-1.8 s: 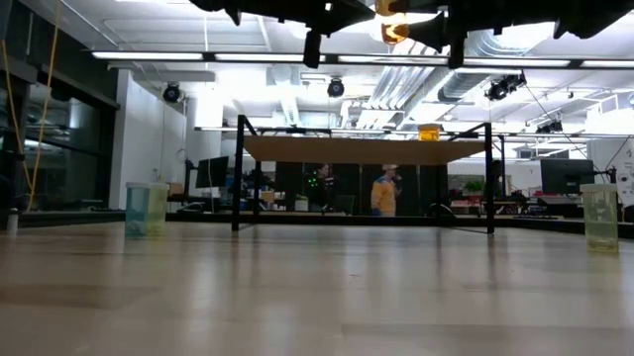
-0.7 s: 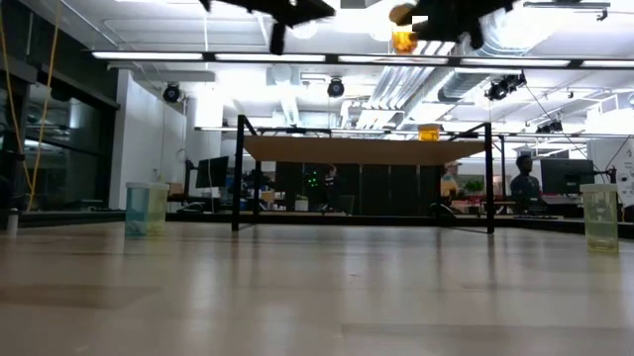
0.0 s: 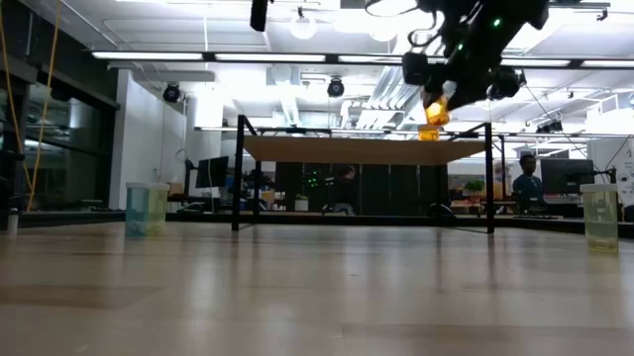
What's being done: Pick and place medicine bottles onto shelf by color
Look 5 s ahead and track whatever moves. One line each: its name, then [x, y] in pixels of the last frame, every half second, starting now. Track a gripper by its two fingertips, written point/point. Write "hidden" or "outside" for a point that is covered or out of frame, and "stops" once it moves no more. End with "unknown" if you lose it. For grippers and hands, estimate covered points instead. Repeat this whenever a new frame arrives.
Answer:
small orange pill bottle: [435, 108] [431, 127] [430, 129] [430, 129] [429, 129] [429, 130] [430, 130] [432, 130] [433, 130] [441, 132] [442, 132]
robot's right gripper: [426, 107]/[443, 109] [422, 129]/[439, 130] [422, 131]/[439, 132] [420, 132]/[441, 134] [417, 132]/[441, 134] [420, 113]/[442, 111] [427, 90]/[447, 85] [401, 101]/[402, 102] [416, 119]/[416, 119] [432, 121]/[432, 121] [423, 119]/[423, 119]

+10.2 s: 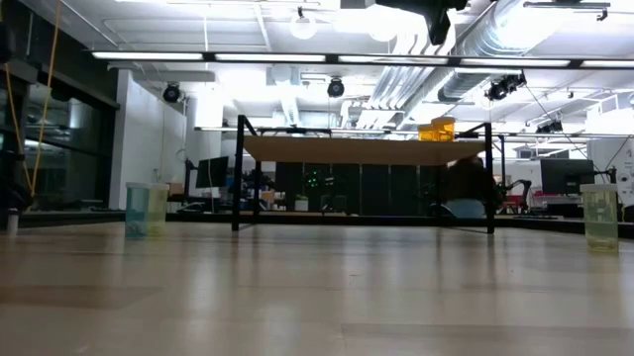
large orange pill bottle: hidden [65, 16] [290, 1] [322, 20] [326, 16] [335, 7] [341, 11] [379, 22] [417, 32] [447, 45] [448, 75]
robot's left gripper: outside outside outside [314, 21]/[318, 6] [314, 19]/[318, 2] [321, 10]/outside [320, 10]/outside [320, 11]/outside outside outside outside
robot's right gripper: outside outside outside outside/[368, 16] [323, 1]/[333, 22] [317, 4]/[327, 23] [319, 7]/[327, 21] [320, 10]/[327, 21] [356, 20]/[360, 28] [442, 52]/[448, 63] [430, 85]/[446, 93]

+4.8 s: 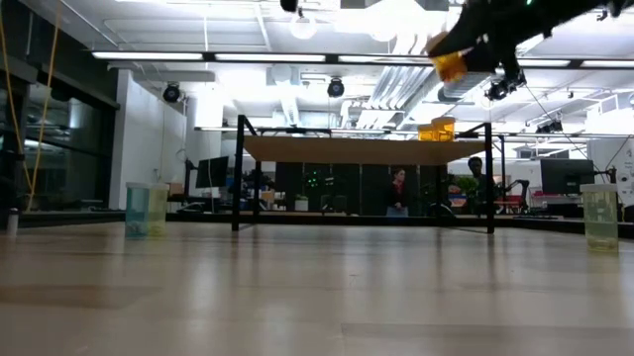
large orange pill bottle: [447, 57] [450, 101] [446, 110] [444, 115] [442, 120] stops
robot's right gripper: [429, 58]/[440, 71] [432, 102]/[452, 106] [429, 111]/[449, 114] [422, 117]/[441, 121] [423, 120]/[442, 123] [419, 121]/[442, 125] [419, 114]/[445, 119] [425, 85]/[450, 94] [404, 65]/[414, 70] [404, 102]/[404, 102] [421, 106]/[421, 106]

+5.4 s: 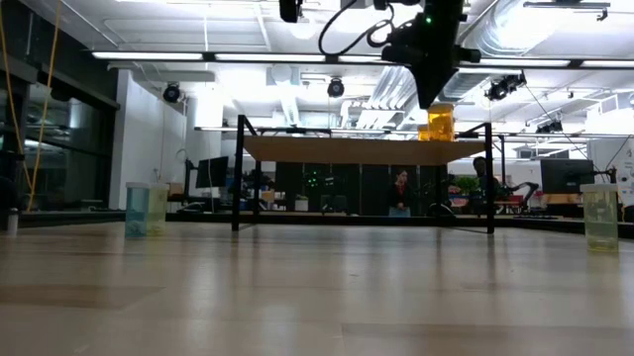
large orange pill bottle: [441, 124] [451, 125] stops
robot's right gripper: [424, 108]/[424, 108] [438, 110]/[438, 110] [436, 113]/[436, 113] [440, 115]/[440, 115] [419, 110]/[419, 110] [408, 111]/[408, 111] [411, 124]/[411, 124] [418, 124]/[418, 124] [407, 104]/[407, 104] [358, 13]/[358, 13] outside

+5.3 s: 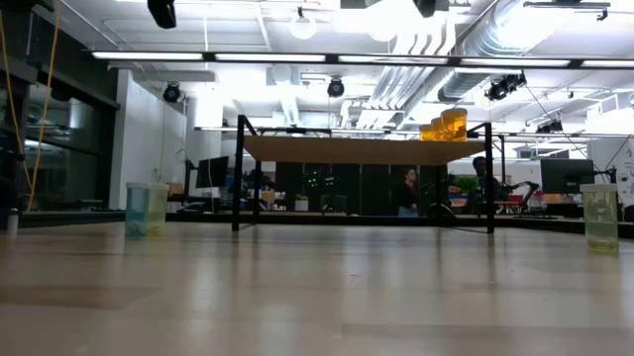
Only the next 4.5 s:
pale yellow pill bottle: [600, 218] [600, 218] [600, 218] [600, 218] [600, 218] [599, 208] [538, 149] [411, 61] [396, 109] [407, 132]
robot's right gripper: outside [527, 58]/[537, 83] [584, 154]/[627, 166] [588, 187]/[627, 193] [573, 210]/[612, 211] [591, 210]/[611, 210] [534, 127]/[545, 132] [398, 52]/[406, 56] [394, 111]/[401, 111] [403, 130]/[411, 130]

